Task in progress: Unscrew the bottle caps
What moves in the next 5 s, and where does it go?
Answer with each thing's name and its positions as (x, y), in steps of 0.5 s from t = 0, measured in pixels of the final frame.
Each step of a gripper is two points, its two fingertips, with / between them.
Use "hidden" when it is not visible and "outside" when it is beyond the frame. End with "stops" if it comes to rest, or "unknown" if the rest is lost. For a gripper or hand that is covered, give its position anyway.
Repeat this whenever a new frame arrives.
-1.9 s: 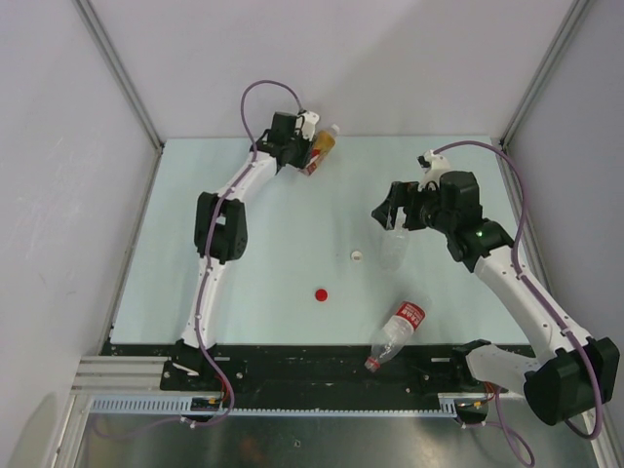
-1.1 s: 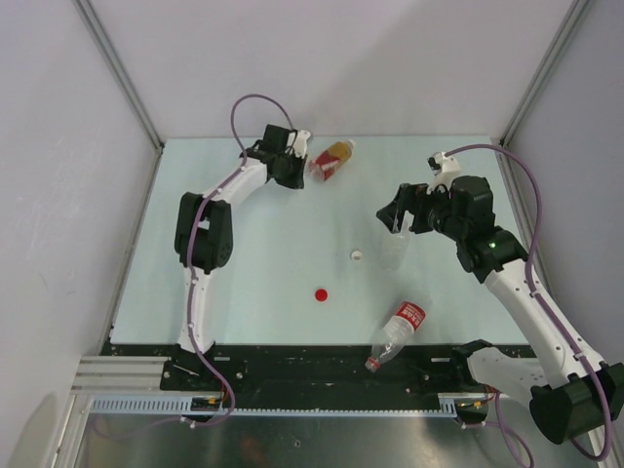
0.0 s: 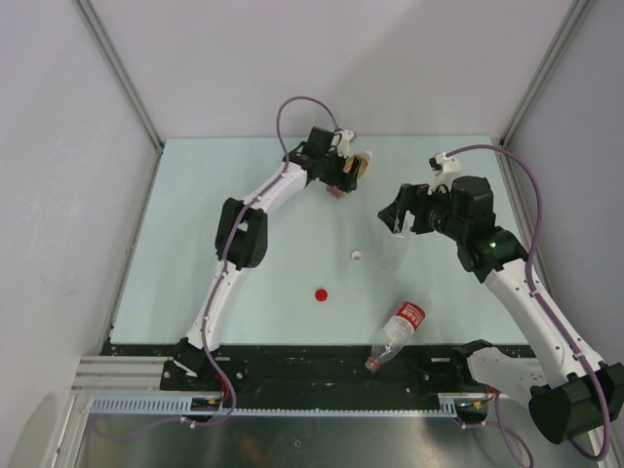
amber drink bottle: (348, 175) (340, 184) (331, 193) (312, 212) (313, 237) (317, 247) (323, 248) (330, 248) (331, 248) (329, 248) (323, 249)
white bottle cap: (369, 154) (357, 158) (342, 163) (327, 173) (331, 197) (333, 206) (337, 207) (343, 208) stops
robot's left gripper: (334, 177)/(356, 188) (341, 189)/(359, 198) (318, 207)/(337, 217) (295, 226)/(314, 240) (298, 255)/(312, 275) (302, 263)/(315, 283) (304, 247)/(325, 268) (316, 246)/(337, 264) (325, 257)/(339, 270) (322, 258)/(336, 270) (304, 260)/(323, 274)
robot's right gripper: (380, 213)/(410, 209) (381, 215)/(411, 211) (381, 215)/(410, 212) (363, 204)/(384, 204) (329, 202)/(341, 206) (326, 200)/(328, 202) (331, 203)/(335, 204) (338, 202)/(342, 202) (338, 203)/(343, 203) (335, 203)/(350, 201) (342, 200)/(361, 200)

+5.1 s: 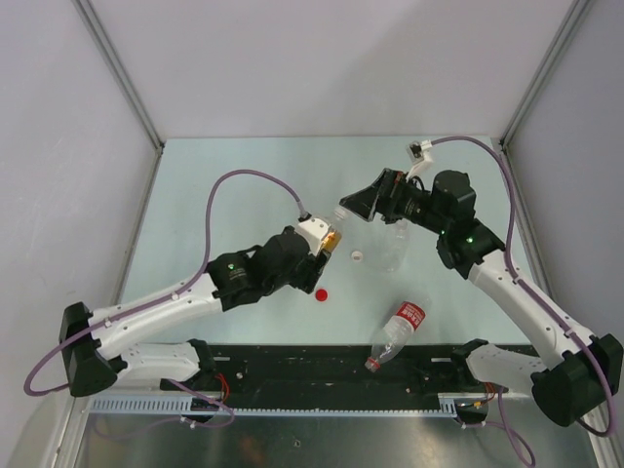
amber drink bottle: (321, 250) (315, 250) (314, 250) (316, 250) (314, 250) (324, 254) (335, 274) (340, 286) (340, 278) (336, 262) (331, 251)
white bottle cap: (341, 211) (335, 213) (334, 212) (335, 212) (335, 210) (340, 213) (349, 230) (355, 243) (356, 237) (353, 225) (351, 214)
robot's left gripper: (301, 258)/(321, 272) (291, 252)/(312, 266) (290, 251)/(312, 265) (290, 252)/(311, 266) (292, 252)/(313, 265) (310, 260)/(330, 275) (336, 281)/(345, 302) (345, 298)/(346, 322) (345, 285)/(349, 310) (328, 264)/(341, 285) (314, 256)/(334, 273)
robot's right gripper: (341, 201)/(361, 200) (336, 204)/(351, 206) (333, 208)/(344, 210) (330, 207)/(336, 209) (329, 205)/(335, 206) (334, 209)/(338, 207) (342, 230)/(341, 222) (349, 248)/(345, 236) (357, 241)/(348, 211) (362, 214)/(363, 189) (357, 192)/(369, 185)

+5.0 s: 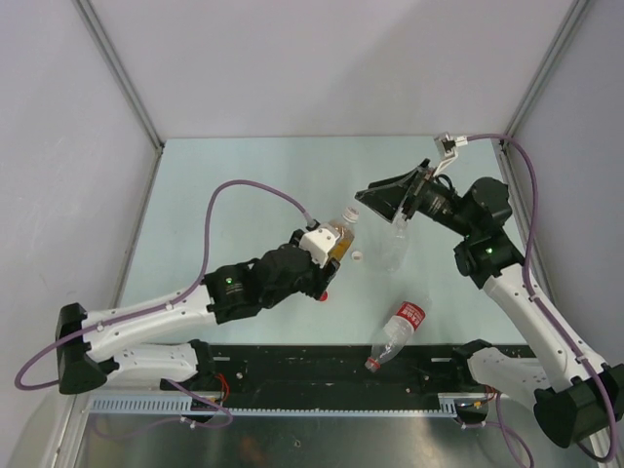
amber drink bottle: (331, 251) (325, 254) (325, 254) (325, 254) (333, 260) (341, 283) (343, 290) (339, 272) (334, 255) (323, 251) (319, 251)
white bottle cap: (351, 214) (350, 216) (345, 217) (344, 217) (346, 224) (357, 241) (362, 250) (356, 235) (351, 220) (343, 216) (343, 215)
robot's left gripper: (314, 256)/(334, 273) (305, 254)/(325, 270) (303, 254)/(323, 271) (304, 256)/(325, 272) (323, 268)/(339, 286) (348, 296)/(349, 320) (351, 302)/(348, 328) (351, 290)/(356, 314) (323, 262)/(339, 281) (304, 250)/(325, 266) (299, 251)/(320, 267)
robot's right gripper: (357, 193)/(369, 185) (341, 200)/(357, 200) (337, 213)/(345, 213) (338, 214)/(344, 214) (340, 221)/(344, 217) (351, 251)/(348, 240) (356, 261)/(350, 244) (368, 224)/(369, 195) (360, 203)/(371, 189) (348, 205)/(364, 203) (339, 211)/(350, 211)

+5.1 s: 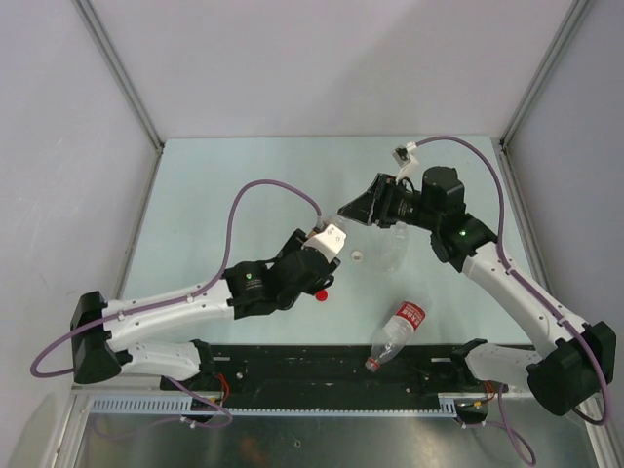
amber drink bottle: (320, 252) (320, 252) (329, 255) (334, 272) (339, 288) (339, 284) (333, 261) (323, 249) (316, 246) (314, 246) (326, 258)
white bottle cap: (343, 214) (343, 214) (348, 220) (352, 235) (356, 251) (356, 248) (348, 228) (340, 214) (334, 210) (332, 209) (342, 219)
robot's left gripper: (299, 251)/(320, 267) (299, 252)/(319, 268) (314, 261)/(333, 279) (339, 285)/(345, 309) (346, 303)/(344, 329) (344, 288)/(346, 315) (327, 266)/(340, 288) (305, 250)/(326, 266) (298, 250)/(319, 265) (298, 253)/(319, 268) (319, 263)/(335, 283)
robot's right gripper: (339, 211)/(349, 211) (342, 211)/(345, 211) (346, 216)/(349, 214) (354, 237)/(352, 230) (359, 257)/(355, 247) (359, 253)/(352, 218) (350, 217)/(359, 193) (335, 206)/(355, 196) (332, 209)/(344, 205) (332, 211)/(337, 209) (343, 220)/(345, 214)

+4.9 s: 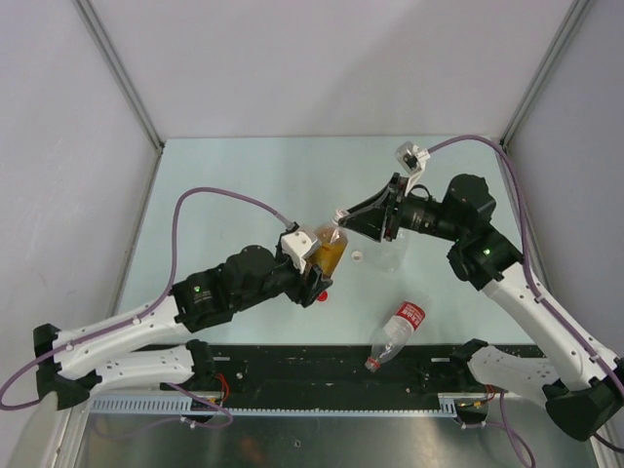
amber drink bottle: (325, 255) (338, 279) (344, 297) (338, 289) (332, 261) (321, 243) (317, 242) (316, 243) (320, 247) (335, 267) (343, 303)
white bottle cap: (340, 216) (357, 240) (364, 260) (355, 253) (347, 223) (334, 205) (332, 206) (332, 207) (335, 210) (350, 222) (367, 238)
robot's left gripper: (315, 262)/(332, 281) (340, 284)/(345, 311) (351, 306)/(346, 334) (347, 295)/(344, 323) (332, 267)/(343, 291) (310, 251)/(329, 268) (301, 249)/(322, 264) (298, 250)/(319, 265) (302, 254)/(323, 270) (336, 272)/(346, 295) (350, 311)/(344, 339)
robot's right gripper: (341, 219)/(344, 213) (356, 241)/(355, 231) (367, 263)/(362, 250) (365, 255)/(358, 213) (362, 235)/(365, 196) (339, 198)/(354, 182) (329, 198)/(342, 194) (329, 200)/(334, 198) (330, 204)/(335, 201) (346, 224)/(347, 214) (363, 240)/(362, 228)

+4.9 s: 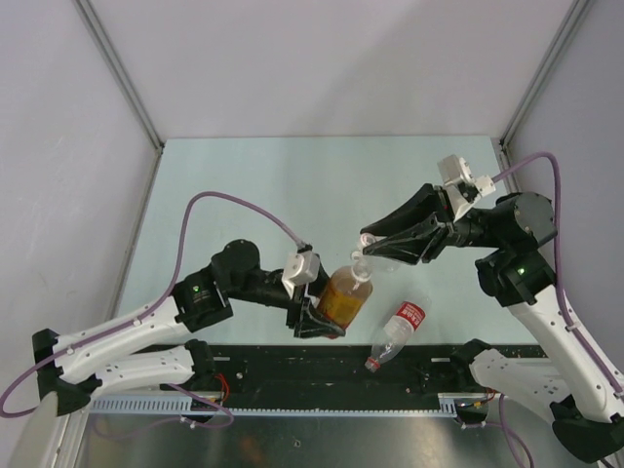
amber drink bottle: (344, 297) (334, 296) (322, 265) (279, 242) (284, 247) (295, 251) (307, 258) (311, 261) (311, 260) (314, 252) (301, 260)
white bottle cap: (368, 240) (362, 226) (354, 211) hidden (329, 267) (327, 256) stops
robot's left gripper: (349, 303)/(346, 331) (350, 316)/(342, 345) (320, 272)/(332, 291) (280, 253)/(298, 261) (284, 257)/(302, 267) (293, 259)/(309, 272) (312, 267)/(322, 285) (315, 270)/(325, 288) (314, 269)/(324, 288) (299, 250)/(319, 274) (238, 230)/(268, 241)
robot's right gripper: (362, 244)/(360, 231) (364, 231)/(362, 219) (351, 212)/(354, 205) (325, 241)/(329, 236) (320, 262)/(337, 251) (323, 241)/(336, 227) (323, 227)/(322, 210) (310, 229)/(310, 223) (310, 228)/(309, 222) (315, 224)/(318, 217) (292, 235)/(297, 228)

